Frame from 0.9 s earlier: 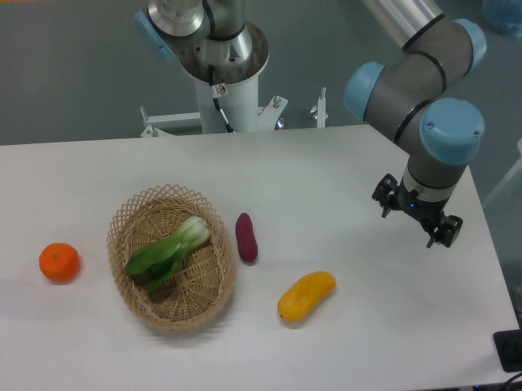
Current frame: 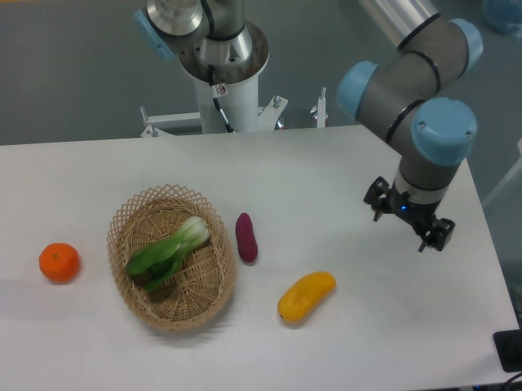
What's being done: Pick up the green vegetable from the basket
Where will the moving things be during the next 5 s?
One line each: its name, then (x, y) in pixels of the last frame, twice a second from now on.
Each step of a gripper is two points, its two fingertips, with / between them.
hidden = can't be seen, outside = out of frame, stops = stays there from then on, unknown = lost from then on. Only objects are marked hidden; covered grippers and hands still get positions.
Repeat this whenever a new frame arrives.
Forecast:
green bok choy: (167, 253) (167, 253) (167, 253) (167, 253) (167, 253) (167, 253) (168, 254) (199, 258) (231, 262) (262, 266) (325, 270)
gripper: (423, 246)/(382, 218) (363, 260)/(321, 235) (270, 274)/(233, 245) (216, 269)/(185, 238) (203, 267)/(173, 239) (188, 266)/(157, 239) (186, 263)/(161, 242) (177, 254)/(171, 248) (211, 259)/(204, 255) (268, 276)/(259, 271) (331, 275)/(321, 270)

